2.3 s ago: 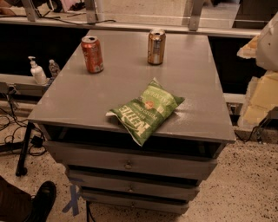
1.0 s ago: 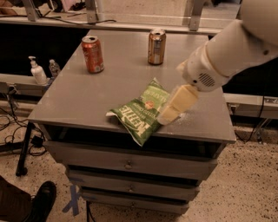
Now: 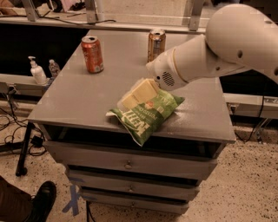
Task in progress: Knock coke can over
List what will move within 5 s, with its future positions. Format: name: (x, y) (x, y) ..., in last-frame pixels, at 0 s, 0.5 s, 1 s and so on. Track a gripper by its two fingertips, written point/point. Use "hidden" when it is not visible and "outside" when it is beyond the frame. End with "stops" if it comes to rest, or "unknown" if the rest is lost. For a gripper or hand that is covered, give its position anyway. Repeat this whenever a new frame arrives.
red coke can: (93, 55) (93, 55) (93, 55) (93, 55) (93, 55) (93, 55) (95, 54) (98, 52) (102, 51) (103, 46) (101, 44)
robot gripper: (121, 107)/(147, 66) (111, 98)/(139, 61) (100, 88)/(129, 55) (90, 79)/(120, 49) (84, 74)/(114, 46) (77, 69)/(108, 42) (80, 65)/(107, 42) (89, 62)/(107, 44) (97, 59)/(107, 46) (97, 54)/(107, 41) (95, 52)/(106, 39)

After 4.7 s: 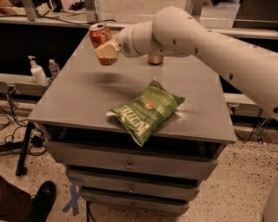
red coke can: (103, 44) (102, 48) (105, 61) (111, 69) (113, 69) (124, 66) (135, 54) (131, 60) (126, 70) (122, 77) (119, 81)
robot gripper: (97, 52)/(107, 39) (96, 56)/(107, 43) (100, 68)/(110, 54) (107, 77)/(115, 62) (109, 78)/(117, 63) (121, 75)/(128, 60) (132, 63)/(139, 49) (128, 69)/(135, 54) (124, 80)/(130, 65) (121, 86)/(127, 71) (118, 88)/(124, 74)

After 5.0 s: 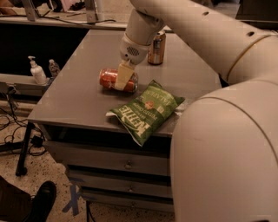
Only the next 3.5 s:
red coke can: (119, 81) (119, 79) (120, 78) (120, 75) (121, 73) stops
robot gripper: (118, 88)/(124, 74) (117, 91)/(126, 69) (116, 93)/(127, 65) (116, 94)/(130, 61) (119, 93)/(134, 59) (125, 90)/(141, 55) (138, 82)/(154, 43) (153, 75)/(175, 37)

